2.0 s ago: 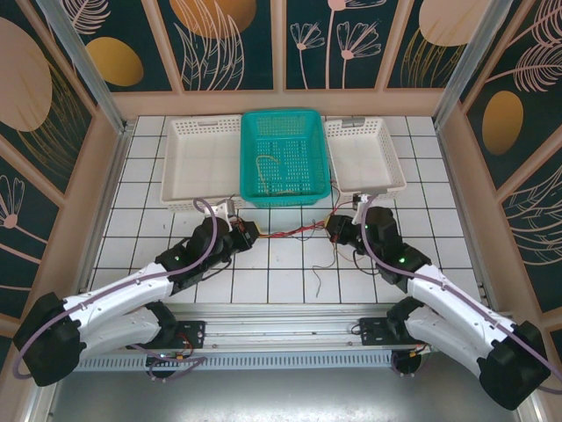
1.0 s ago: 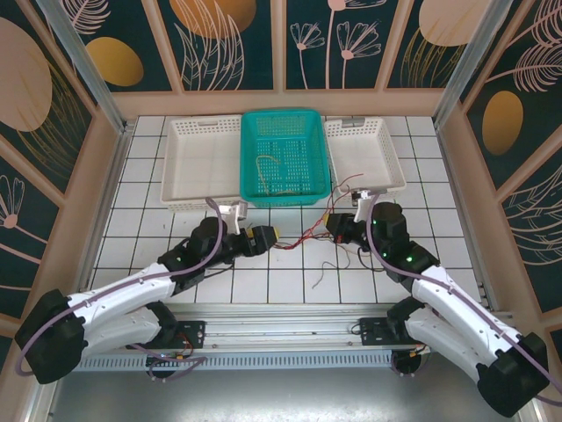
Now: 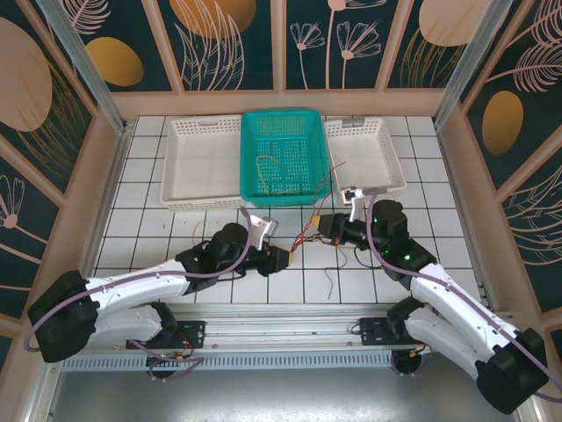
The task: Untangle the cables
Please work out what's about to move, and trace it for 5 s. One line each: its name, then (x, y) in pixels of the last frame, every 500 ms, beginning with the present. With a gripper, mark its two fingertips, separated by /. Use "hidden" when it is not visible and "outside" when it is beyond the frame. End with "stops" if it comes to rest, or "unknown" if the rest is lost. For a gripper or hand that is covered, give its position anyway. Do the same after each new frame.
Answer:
red cable: (311, 218) (307, 223) (303, 230) (300, 223) (296, 219) (299, 217) (299, 214) (293, 210) (296, 215) (297, 221) (297, 224)
black cable: (297, 245) (297, 246) (297, 248) (292, 243) (287, 239) (285, 239) (283, 238) (283, 237) (287, 235) stops
bundle of red, yellow and black cables: (302, 240) (301, 241) (301, 245) (298, 239) (294, 233) (292, 232) (292, 230) (289, 227) (292, 229) stops
robot's left gripper: (288, 253)/(293, 256) (290, 251)/(296, 254) (293, 252)/(293, 252) (290, 245)/(290, 245) (289, 241)/(290, 241) (289, 244)/(289, 244) (289, 243)/(289, 243) (289, 243)/(289, 244) (287, 242)/(289, 243) (281, 238)/(289, 245) (282, 237)/(289, 243)
robot's right gripper: (314, 219)/(314, 219) (311, 222)/(311, 222) (310, 224)/(313, 223) (295, 246)/(300, 244) (294, 245)/(300, 245) (292, 231)/(298, 232) (294, 224)/(298, 225) (287, 229)/(290, 230) (291, 228)/(291, 228) (295, 229)/(295, 229) (295, 230)/(295, 230)

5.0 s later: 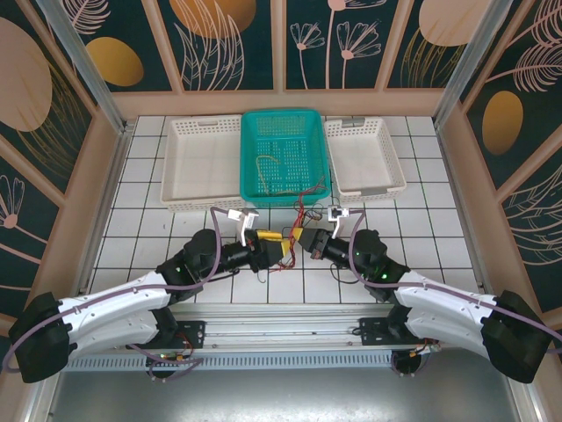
red cable: (297, 224) (297, 224) (297, 225) (297, 224) (311, 225) (325, 227) (320, 228) (317, 229) (316, 230) (317, 232) (316, 237)
black cable: (288, 235) (288, 235) (289, 235) (289, 235) (300, 240) (310, 246) (307, 244) (304, 244) (303, 244) (300, 244) (298, 246)
bundle of red, yellow and black cables: (293, 232) (293, 232) (294, 233) (294, 233) (302, 238) (309, 243) (310, 240) (310, 238) (309, 240) (308, 243) (306, 245)
robot's left gripper: (282, 237)/(289, 243) (282, 235)/(290, 241) (276, 237)/(288, 243) (280, 238)/(289, 242) (277, 232)/(277, 232) (246, 210)/(247, 210) (285, 232)/(297, 238) (301, 241)/(312, 246) (312, 242)/(312, 242) (306, 236)/(306, 236) (302, 234)/(303, 234)
robot's right gripper: (295, 230)/(295, 230) (296, 230)/(296, 230) (297, 231)/(297, 231) (297, 228)/(297, 228) (302, 232)/(302, 232) (331, 234)/(331, 234) (325, 236)/(325, 236) (320, 236)/(320, 236) (318, 236)/(318, 236) (316, 236)/(322, 237) (312, 248)/(315, 249)

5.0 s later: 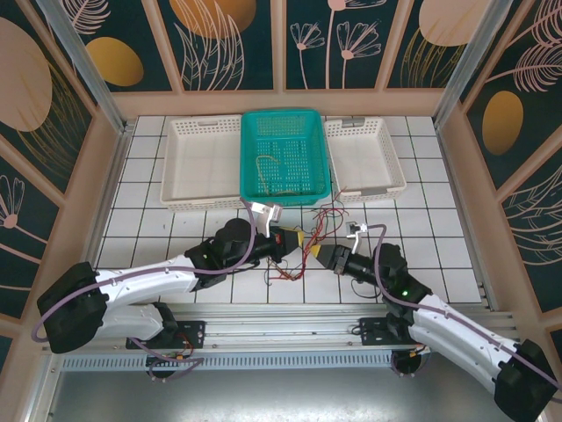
red cable: (316, 237) (322, 238) (332, 241) (353, 242) (365, 246) (362, 214) (351, 172) (316, 148) (281, 124) (249, 140) (218, 156)
black cable: (298, 246) (292, 238) (270, 225) (227, 192) (178, 172) (199, 181) (220, 187) (217, 189) (215, 191) (219, 195) (222, 199)
bundle of red, yellow and black cables: (306, 245) (308, 245) (307, 241) (289, 238) (224, 249) (213, 256) (216, 256) stops
robot's left gripper: (302, 234)/(303, 234) (297, 232)/(298, 232) (255, 201)/(256, 201) (198, 164)/(199, 164) (158, 146)/(159, 146) (191, 160)/(192, 160) (213, 156)/(214, 157) (218, 156)/(219, 157) (206, 171)/(207, 171) (212, 177)/(213, 177) (214, 177)/(215, 178)
robot's right gripper: (312, 248)/(315, 249) (312, 246)/(312, 246) (339, 242)/(339, 242) (360, 247)/(360, 247) (367, 250)/(367, 250) (365, 207)/(365, 207) (361, 160)/(361, 160) (351, 136)/(351, 136) (284, 115)/(284, 115) (214, 116)/(214, 116) (215, 151)/(215, 151)

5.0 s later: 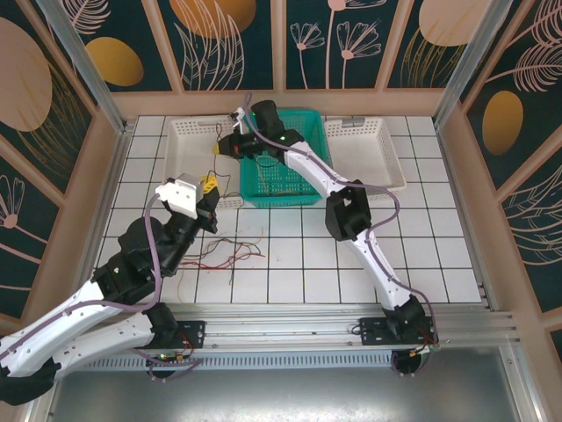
red cable: (218, 156) (196, 151) (190, 158) stops
black cable: (222, 199) (224, 197) (236, 196) (273, 178) (306, 173) (310, 172) (308, 173) (289, 172) (265, 165) (243, 152) (271, 141)
bundle of red, yellow and black cables: (220, 256) (220, 256) (222, 256) (250, 252) (273, 249) (278, 248) (278, 249) (284, 247) (304, 245) (319, 244) (320, 243)
robot's left gripper: (214, 177)/(215, 178) (218, 179)/(219, 179) (230, 177)/(230, 177) (273, 140)/(274, 141) (315, 132)/(315, 133) (316, 131)/(317, 131) (313, 136)/(313, 136) (284, 129)/(284, 129) (252, 130)/(252, 130) (221, 115)/(222, 115) (265, 106)/(266, 106)
robot's right gripper: (215, 151)/(215, 151) (211, 145)/(221, 148) (250, 119)/(262, 120) (297, 213)/(307, 207) (285, 247)/(295, 237) (275, 241)/(288, 233) (264, 229)/(270, 225) (285, 235)/(285, 235) (338, 230)/(338, 230) (367, 239)/(367, 239) (365, 229)/(365, 229)

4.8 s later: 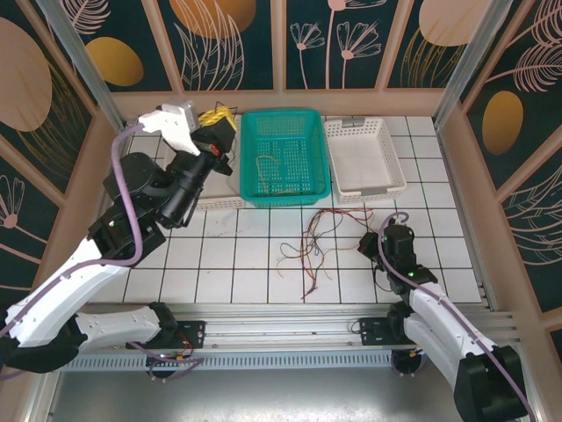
black cable: (230, 148) (334, 130) (367, 123) (365, 140) (362, 154) (363, 168) (364, 171) (363, 172) (356, 174) stops
robot's left gripper: (227, 109)/(228, 109) (318, 86)/(319, 86) (367, 66)/(367, 67) (373, 97)/(374, 97) (365, 112)/(366, 112) (364, 127)/(368, 128) (358, 136)/(371, 138) (356, 130)/(375, 134) (346, 143)/(370, 147) (338, 156)/(364, 155) (335, 153)/(363, 157)
robot's right gripper: (365, 238)/(365, 238) (366, 229)/(366, 229) (370, 226)/(370, 226) (375, 220)/(375, 220) (377, 214)/(377, 214) (381, 210)/(381, 210) (382, 210)/(382, 210) (382, 210)/(382, 210) (387, 206)/(387, 206) (386, 208)/(386, 208) (378, 210)/(378, 210)

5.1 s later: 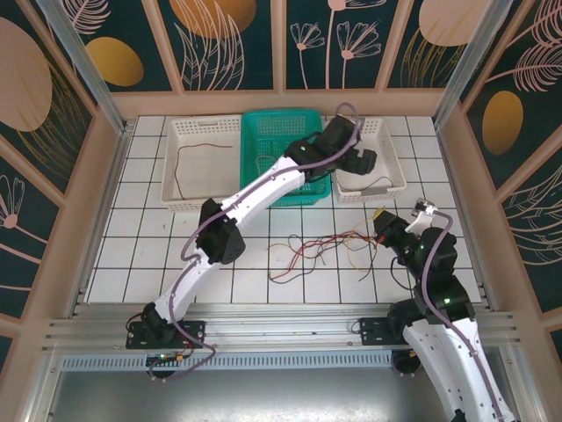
robot's left gripper: (338, 151)/(368, 158) (335, 144)/(366, 156) (307, 155)/(335, 156) (315, 171)/(333, 171) (314, 173)/(325, 173) (322, 164)/(325, 164) (307, 177)/(325, 178) (317, 167)/(330, 167) (312, 173)/(331, 173) (320, 167)/(328, 167) (322, 171)/(326, 171)

